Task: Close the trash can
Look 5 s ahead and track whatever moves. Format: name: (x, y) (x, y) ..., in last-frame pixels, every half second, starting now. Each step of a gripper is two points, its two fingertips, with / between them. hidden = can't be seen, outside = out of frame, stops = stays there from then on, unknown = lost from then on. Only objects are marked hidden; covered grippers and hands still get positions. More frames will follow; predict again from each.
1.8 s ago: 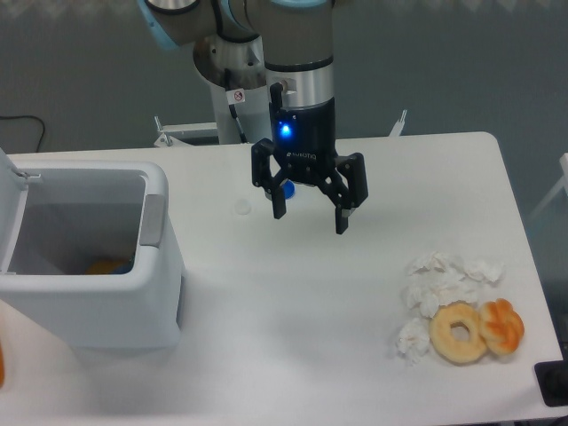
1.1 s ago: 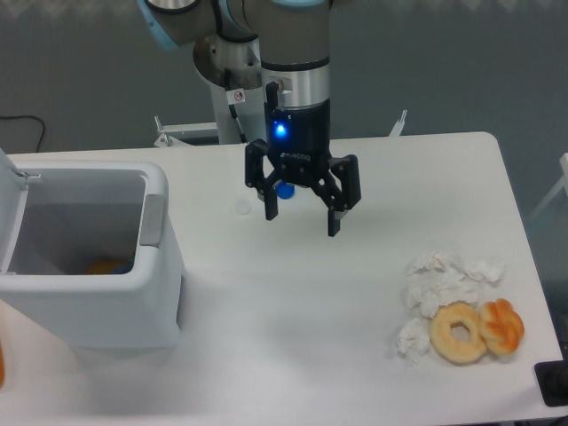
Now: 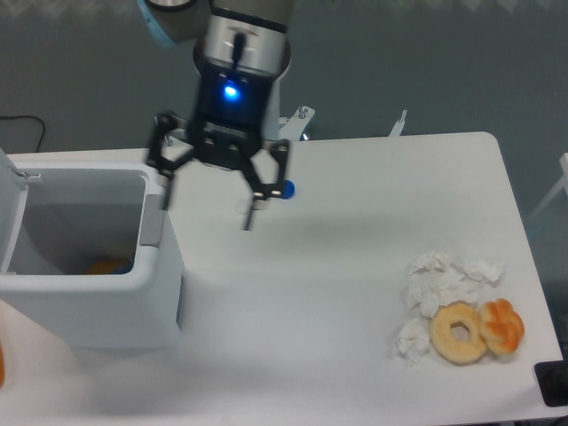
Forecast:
white trash can lid: (5, 206) (5, 206) (5, 206) (5, 206) (5, 206) (5, 206) (5, 206) (5, 206) (6, 200) (14, 193) (36, 202)
gripper: (239, 226)/(165, 207) (125, 194)/(44, 163) (38, 124)/outside outside outside outside outside outside outside outside (5, 200)/outside

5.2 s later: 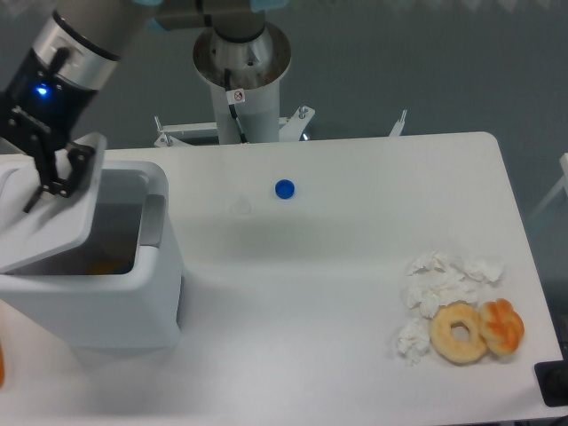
white trash can lid: (45, 208) (53, 215) (58, 216) (64, 219) (68, 220) stops
gripper: (23, 205)/outside (64, 218)/outside (79, 225)/(13, 186) (98, 232)/(35, 195) (103, 233)/(41, 196) (112, 219)/(49, 184) (117, 216)/(55, 182) (118, 219)/(56, 185) stops

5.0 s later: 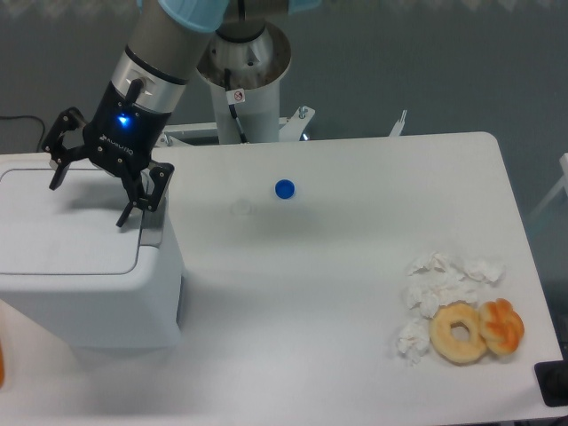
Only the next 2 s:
gripper: (119, 221)/(57, 187) (120, 219)/(57, 184) (158, 214)/(89, 181) (283, 208)/(213, 187) (372, 184)/(304, 171)

